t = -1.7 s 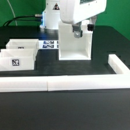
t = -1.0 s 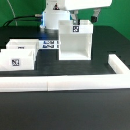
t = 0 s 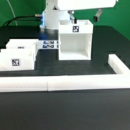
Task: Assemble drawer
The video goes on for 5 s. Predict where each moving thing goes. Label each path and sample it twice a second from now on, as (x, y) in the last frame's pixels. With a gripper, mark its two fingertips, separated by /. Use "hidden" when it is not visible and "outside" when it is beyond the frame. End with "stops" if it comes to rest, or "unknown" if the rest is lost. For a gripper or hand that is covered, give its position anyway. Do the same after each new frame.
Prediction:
white drawer housing: (75, 40) (75, 40) (75, 40) (74, 40) (72, 40) (76, 45) (82, 51) (82, 51) (83, 51) (86, 51) (94, 50)
gripper: (76, 23)/(94, 22) (78, 25)/(96, 24) (80, 27)/(91, 26) (85, 26)/(86, 26) (85, 26)/(86, 26) (90, 30)/(91, 30) (100, 36)/(101, 36) (102, 37)/(103, 37) (103, 37)/(105, 37) (104, 37)/(105, 37) (106, 38)/(107, 38)

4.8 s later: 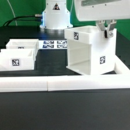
white drawer housing: (91, 50) (99, 49) (101, 51) (103, 55) (105, 56) stops
gripper: (105, 37)/(107, 37) (107, 39)/(108, 39) (109, 41)/(110, 42) (113, 45)/(114, 46) (113, 45)/(117, 46) (111, 43)/(120, 48) (104, 33)/(119, 35) (100, 28)/(119, 28) (73, 23)/(96, 19) (56, 26)/(80, 22) (39, 31)/(62, 28)

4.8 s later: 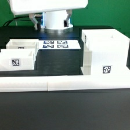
white drawer with knob: (17, 60) (17, 60) (17, 60) (17, 60) (17, 60) (17, 60) (17, 59) (18, 59) (21, 59) (30, 55) (40, 55)
gripper: (41, 29)/(63, 26) (39, 31)/(61, 28) (32, 36)/(53, 34) (29, 36)/(49, 34) (21, 48)/(41, 46) (23, 57)/(43, 55) (24, 59)/(42, 58) (31, 59)/(35, 58) (32, 59)/(34, 58) (46, 53)/(48, 53) (47, 52)/(49, 52)

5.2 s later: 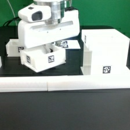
white drawer with knob: (43, 57) (49, 60) (55, 60) (58, 62) (60, 64) (61, 65) (62, 66) (65, 66) (68, 67) (71, 67) (72, 68)
gripper: (50, 54)/(52, 53) (52, 56)/(53, 55) (51, 56)/(52, 55) (50, 58)/(50, 57) (49, 59)/(50, 58) (50, 61)/(50, 60) (51, 62)/(51, 61) (54, 62)/(55, 61) (59, 64)/(59, 63) stops

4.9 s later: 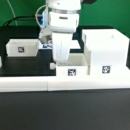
white drawer with knob: (72, 68) (72, 68) (72, 68) (71, 68) (72, 67) (74, 68) (76, 68) (76, 68) (77, 68) (77, 68) (76, 68)
gripper: (60, 64)/(60, 63) (61, 63)/(61, 62) (61, 64)/(61, 63) (61, 64)/(61, 63) (61, 64)/(61, 63) (62, 64)/(62, 63) (64, 64)/(64, 63) (64, 65)/(64, 64) (65, 65)/(65, 64) (69, 65)/(69, 64) (68, 65)/(68, 64)

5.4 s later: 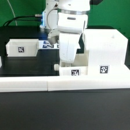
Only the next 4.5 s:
white drawer with knob: (75, 68) (75, 69) (75, 69) (75, 69) (75, 69) (76, 69) (79, 68) stops
gripper: (68, 68)/(70, 60) (67, 55)/(69, 48) (57, 51)/(60, 45) (45, 58)/(48, 50) (39, 66)/(42, 58) (50, 68)/(51, 59) (56, 69)/(56, 60) (56, 69)/(58, 60) (55, 69)/(54, 60) (54, 69)/(54, 60)

